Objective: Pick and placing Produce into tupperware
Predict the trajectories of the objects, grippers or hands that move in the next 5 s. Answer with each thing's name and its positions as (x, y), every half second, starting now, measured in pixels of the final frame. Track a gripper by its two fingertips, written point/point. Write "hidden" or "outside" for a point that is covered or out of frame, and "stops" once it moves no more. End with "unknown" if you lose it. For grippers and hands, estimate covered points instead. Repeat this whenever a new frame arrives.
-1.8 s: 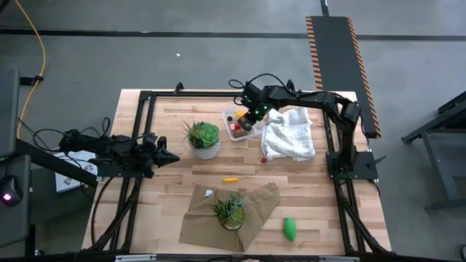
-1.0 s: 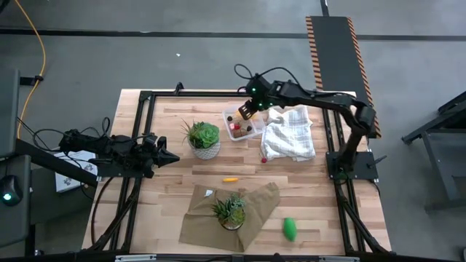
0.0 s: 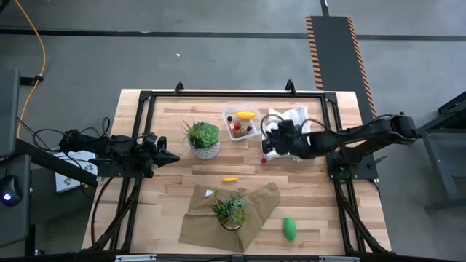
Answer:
robot's right gripper: (266, 131)/(270, 129) (268, 153)/(272, 151) (265, 164)/(268, 162) (262, 172)/(265, 169) (261, 172)/(264, 169) (262, 170)/(265, 167) (262, 168)/(265, 165) (261, 167)/(265, 164) stops

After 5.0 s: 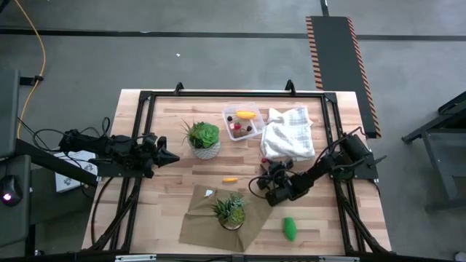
small red berry: (264, 160) (263, 160) (262, 160) (262, 160) (261, 161) (261, 161) (261, 160) (262, 157) (263, 154) (262, 151) (255, 141)
robot's right gripper: (260, 164)/(266, 160) (260, 163)/(266, 159) (259, 164)/(264, 160) (257, 165)/(263, 161) (257, 163)/(263, 158) (258, 161)/(263, 157) (259, 160)/(262, 158) (259, 158)/(262, 156) (260, 153)/(263, 151) (259, 150)/(262, 148) (252, 140)/(254, 137)

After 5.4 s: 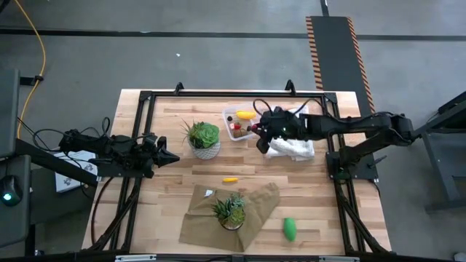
robot's right gripper: (252, 129)/(254, 126) (252, 126)/(254, 123) (243, 122)/(245, 120) (245, 126)/(247, 124) (246, 128)/(247, 126) (244, 127)/(248, 123) (238, 118)/(242, 115) (238, 126)/(241, 123) (244, 144)/(247, 139) (256, 164)/(261, 159) (276, 184)/(282, 180)

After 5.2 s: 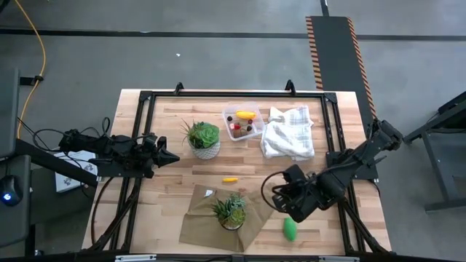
robot's right gripper: (280, 190)/(285, 187) (284, 200)/(291, 197) (285, 204)/(293, 203) (282, 215)/(295, 213) (282, 221)/(299, 220) (282, 225)/(298, 224) (282, 226)/(298, 224) (279, 228)/(294, 227) (278, 229)/(292, 228) (280, 230)/(290, 229) (280, 218)/(290, 217)

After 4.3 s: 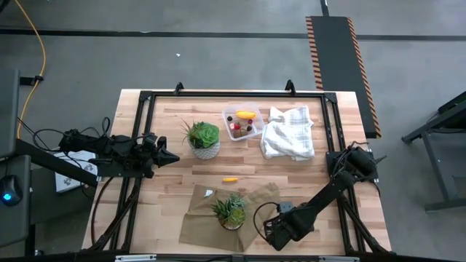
robot's right gripper: (279, 230)/(290, 229) (280, 225)/(291, 224) (275, 204)/(285, 203) (263, 180)/(272, 175) (248, 160)/(255, 152) (245, 129)/(251, 123) (240, 121)/(245, 116) (240, 120)/(246, 116) (241, 120)/(247, 115) (241, 122)/(248, 116) (234, 114)/(241, 108)

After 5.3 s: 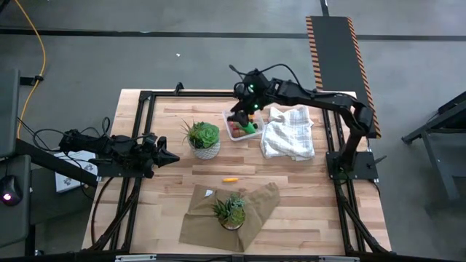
robot's right gripper: (228, 119)/(231, 111) (233, 135)/(233, 124) (238, 159)/(236, 149) (249, 163)/(248, 159) (245, 169)/(244, 165) (236, 174)/(235, 171) (232, 178)/(231, 173) (231, 182)/(230, 177) stops

